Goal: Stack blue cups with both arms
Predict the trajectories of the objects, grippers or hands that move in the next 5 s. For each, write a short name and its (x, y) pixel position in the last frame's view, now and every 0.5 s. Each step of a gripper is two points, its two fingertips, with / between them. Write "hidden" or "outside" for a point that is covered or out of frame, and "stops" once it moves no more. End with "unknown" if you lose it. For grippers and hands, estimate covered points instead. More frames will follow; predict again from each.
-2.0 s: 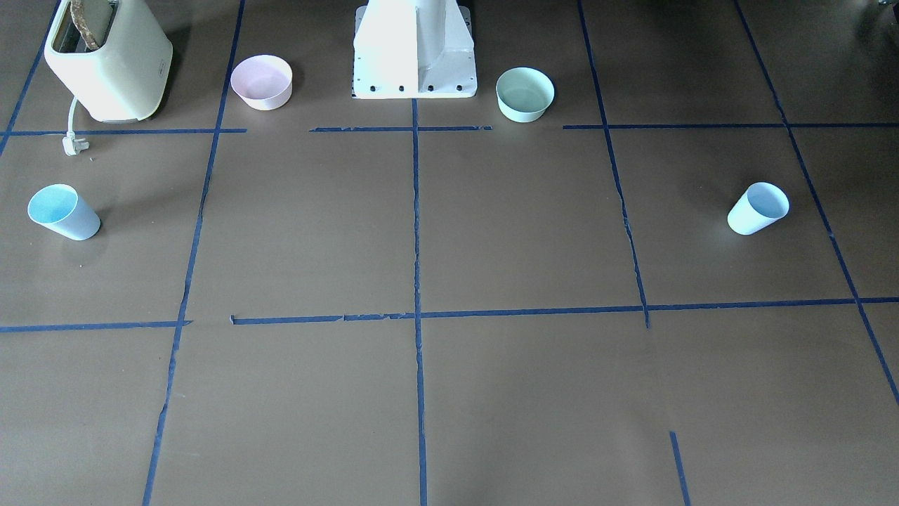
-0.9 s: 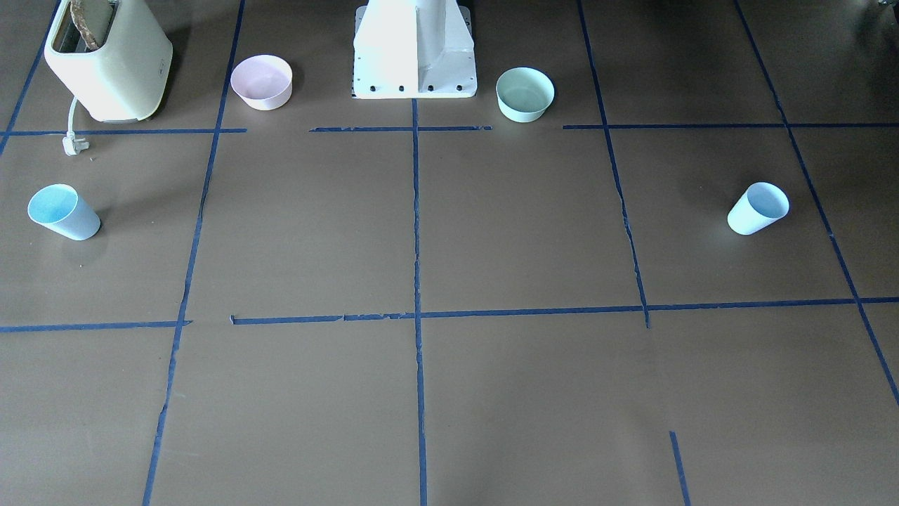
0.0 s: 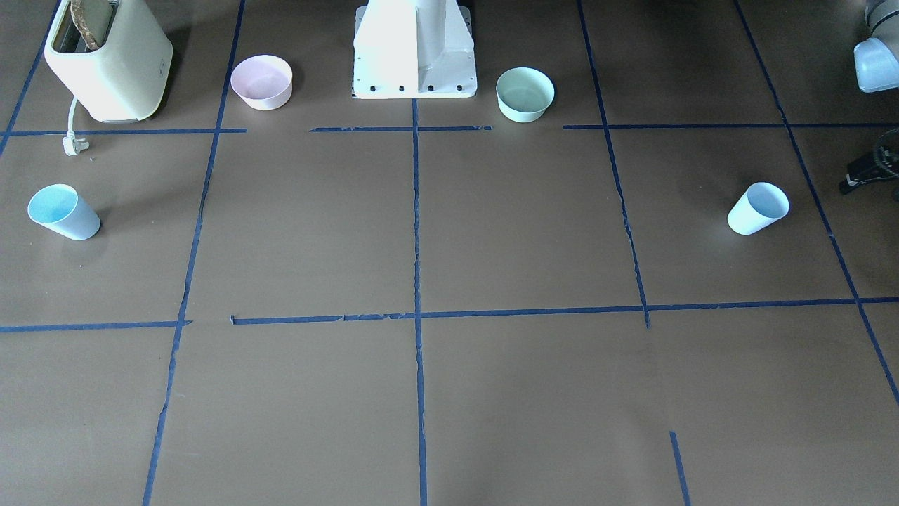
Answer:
pale blue cup: (759, 208) (759, 208) (745, 209) (700, 213) (654, 217) (577, 219) (458, 218) (421, 217) (417, 215) stops
robot's left gripper: (894, 197)/(845, 190) (832, 205)/(788, 203) (807, 207)/(762, 205) (788, 208)/(762, 208) (741, 216)/(740, 216) (546, 217)/(544, 218) (448, 216)/(446, 216) (438, 212)/(436, 212) (435, 212)/(433, 212) (431, 211)/(429, 211) (434, 212)/(416, 214)

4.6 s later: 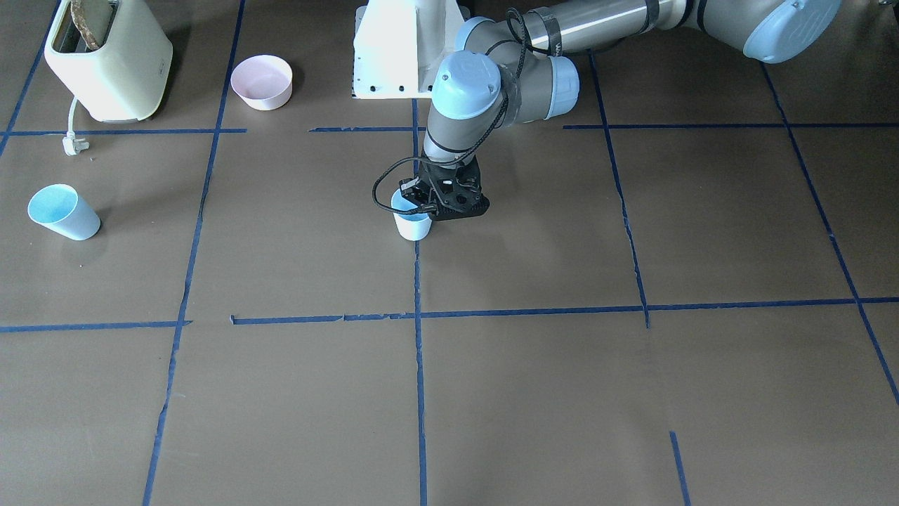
light blue cup: (63, 212) (63, 212) (63, 212) (63, 212) (63, 212) (62, 211) (92, 206) (127, 199) (197, 197) (295, 197) (392, 197)
robot's left gripper: (431, 211)/(429, 211) (436, 212)/(411, 214) (453, 215)/(402, 217) (456, 217)/(405, 219) (458, 221)/(406, 222) (459, 222)/(407, 223) (462, 218)/(410, 219) (517, 198)/(465, 192) (619, 191)/(569, 187) (651, 194)/(602, 192) (651, 196)/(602, 194)
robot's right gripper: outside outside (3, 206)/outside (41, 205)/outside (54, 205)/(8, 213) (57, 212)/(24, 217) (59, 218)/(58, 218) (85, 205)/(83, 206) (220, 206)/(218, 206) (348, 201)/(346, 201) (371, 205)/(368, 205)

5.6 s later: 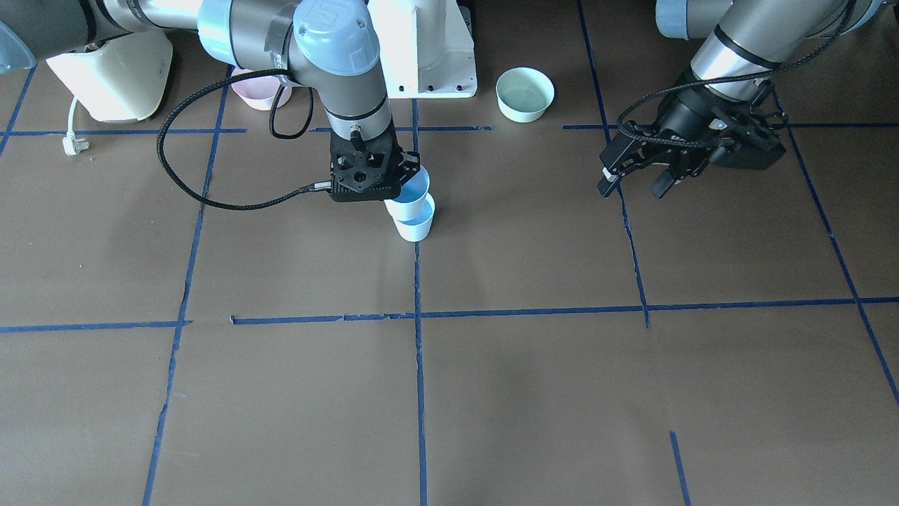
robot's left gripper: (650, 196)/(602, 194) (650, 195)/(601, 194) (649, 195)/(601, 193) (650, 193)/(601, 191) (668, 196)/(620, 194) (762, 204)/(708, 198) outside/(867, 206) outside outside outside outside
robot's right gripper: (386, 201)/(384, 201) (391, 198)/(389, 198) (392, 198)/(390, 198) (406, 197)/(381, 199) (362, 182)/(304, 186) (177, 194)/(111, 204) outside outside outside outside outside

